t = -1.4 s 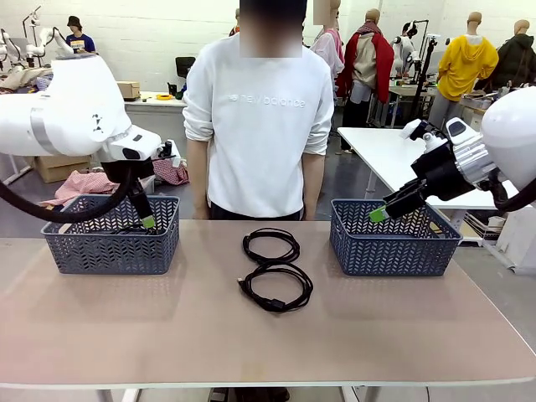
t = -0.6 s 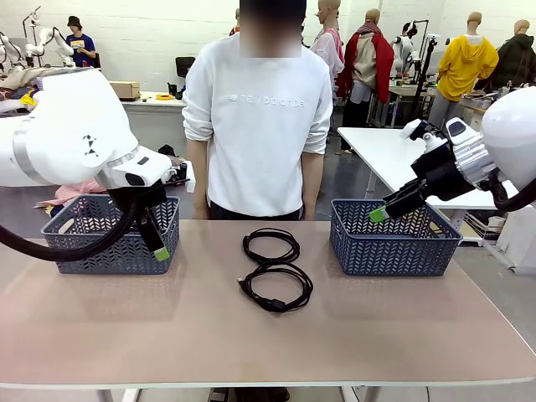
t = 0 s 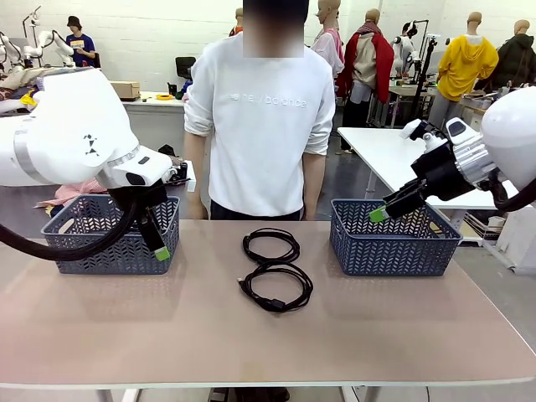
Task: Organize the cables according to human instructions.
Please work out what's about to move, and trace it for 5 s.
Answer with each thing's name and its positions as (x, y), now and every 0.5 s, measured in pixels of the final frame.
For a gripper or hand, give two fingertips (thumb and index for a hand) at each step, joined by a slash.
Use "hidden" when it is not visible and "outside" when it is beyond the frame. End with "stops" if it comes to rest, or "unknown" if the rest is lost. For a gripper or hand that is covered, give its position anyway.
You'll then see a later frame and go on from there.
hand on the left: (205, 220)/(198, 230) outside outside outside outside (137, 199)/(128, 214) (135, 199)/(126, 217) (136, 200)/(128, 217) (137, 200)/(129, 218) (139, 199)/(131, 217) (141, 197)/(133, 215)
hand on the right: (304, 229)/(307, 240) (308, 229)/(312, 240) (312, 229)/(316, 240) (315, 229)/(319, 240) (314, 229)/(318, 239) (307, 228)/(311, 238) (302, 228)/(306, 238) stops
robot's left gripper: (163, 256)/(158, 231) (163, 256)/(158, 231) (163, 256)/(158, 231) (163, 256)/(158, 231) (164, 256)/(159, 231) (193, 248)/(202, 220) (233, 265)/(252, 240) (238, 280)/(260, 256) (239, 280)/(261, 256) (243, 290)/(266, 267) (248, 305)/(271, 284)

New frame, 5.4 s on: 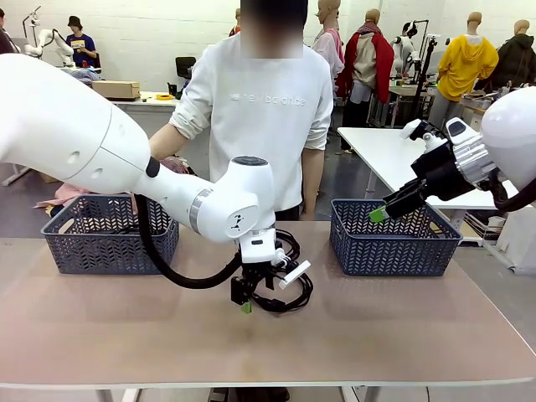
coiled black cable: (276, 287) (276, 287) (276, 287) (277, 287) (279, 280) (264, 254) (224, 215) (188, 205) (152, 194) (147, 198) (125, 203)
hand on the left: (142, 197)/(135, 214) (142, 197)/(135, 214) (142, 197)/(135, 214) (144, 197)/(137, 214) (152, 193)/(145, 206) (157, 191)/(149, 201) outside outside (209, 225)/(204, 235) stops
robot's left gripper: (247, 309)/(271, 288) (246, 306)/(269, 286) (251, 304)/(267, 290) (257, 300)/(261, 296) (257, 298)/(261, 296) (248, 272)/(252, 270) (189, 222)/(192, 219) (139, 211)/(141, 208) (139, 213)/(141, 210) (137, 215)/(139, 213) (118, 218)/(119, 216)

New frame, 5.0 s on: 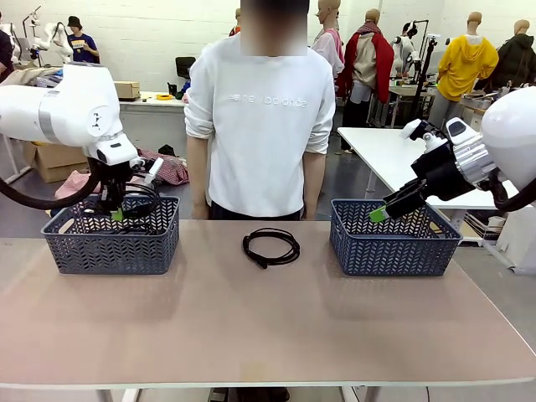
coiled black cable: (125, 203) (129, 215) (134, 226) stops
hand on the left: (208, 226)/(203, 236) (207, 226)/(203, 236) (207, 226)/(203, 236) (207, 226)/(203, 236) (207, 226)/(202, 236) (206, 226)/(201, 236) (206, 226)/(201, 236) (206, 227)/(201, 237) (204, 227)/(199, 237) (199, 229)/(194, 239) (197, 229)/(192, 239)
hand on the right: (304, 229)/(307, 240) (304, 229)/(307, 240) (303, 229)/(307, 240) (302, 228)/(306, 239) (301, 228)/(305, 238) (301, 228)/(304, 238) (300, 227)/(303, 237) (299, 226)/(302, 236) (297, 225)/(301, 235) (291, 227)/(295, 237) (289, 228)/(293, 238)
robot's left gripper: (118, 218)/(119, 216) (116, 221)/(119, 216) (113, 224)/(120, 209) (107, 223)/(117, 204) (110, 223)/(119, 204) (110, 223)/(120, 204) (138, 221)/(143, 202) (164, 234)/(165, 211) (184, 260)/(186, 235) stops

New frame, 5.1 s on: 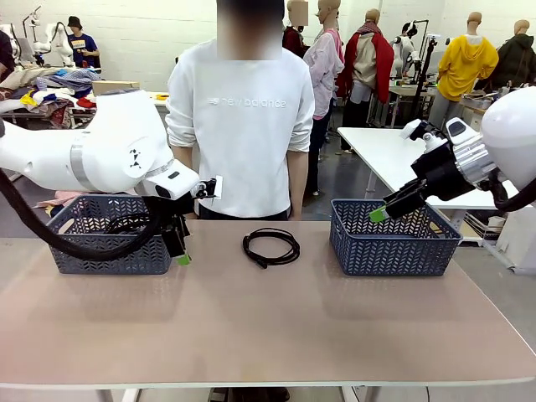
hand on the left: (197, 229)/(192, 240) (196, 229)/(191, 240) (194, 229)/(189, 240) (194, 229)/(189, 240) (195, 229)/(190, 240) (197, 229)/(192, 240) (199, 229)/(194, 239) (202, 228)/(197, 238) (204, 227)/(199, 237) stops
hand on the right: (289, 228)/(292, 238) (297, 220)/(305, 229) (338, 179)/(349, 188) (369, 201)/(383, 212) (371, 200)/(384, 214) (371, 202)/(384, 217) (373, 204)/(384, 222) (375, 205)/(386, 224) stops
robot's right gripper: (386, 205)/(373, 218) (386, 205)/(373, 218) (386, 205)/(373, 218) (386, 205)/(373, 218) (386, 205)/(373, 218) (386, 205)/(373, 218) (364, 199)/(349, 212) (327, 192)/(308, 205) (310, 194)/(290, 209) stops

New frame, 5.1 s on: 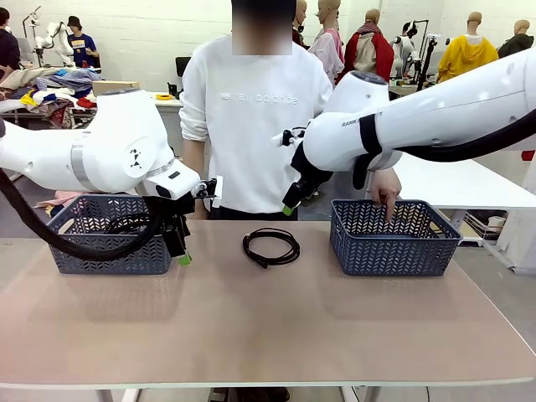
coiled black cable: (271, 247) (271, 247) (271, 247) (271, 247) (271, 247) (271, 247) (271, 247) (271, 247) (272, 247) (271, 244) (274, 231)
hand on the right: (379, 204)/(389, 223) (379, 204)/(389, 222) (379, 204)/(389, 222) (380, 204)/(389, 222) (380, 204)/(389, 221) (380, 204)/(389, 220) (381, 203)/(389, 220) (381, 202)/(389, 219) (379, 200)/(387, 215) (377, 197)/(384, 209) outside
robot's right gripper: (305, 199)/(286, 213) (287, 217)/(268, 231) (267, 233)/(247, 246) (264, 242)/(245, 254) (259, 245)/(240, 257) (263, 249)/(245, 261) (263, 248)/(244, 261) (260, 252)/(246, 262) (255, 254)/(248, 259) (252, 257)/(251, 257) (253, 246)/(250, 248)

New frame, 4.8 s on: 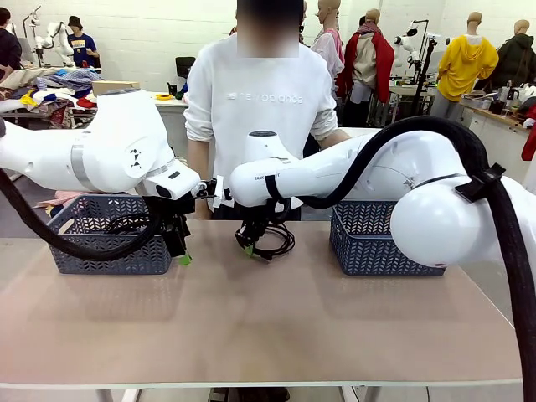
coiled black cable: (268, 240) (283, 217) (306, 204) (334, 197) (341, 196) (348, 196) (358, 201) (369, 209) (379, 218) (384, 229) (384, 240)
robot's right gripper: (252, 252)/(249, 254) (265, 232)/(262, 234) (307, 211)/(306, 213) (346, 210)/(346, 211) (344, 212)/(344, 214) (347, 212)/(348, 214) (374, 210)/(375, 212) (389, 221)/(391, 224) (390, 225)/(392, 229) (387, 217)/(393, 229) (386, 210)/(395, 227)

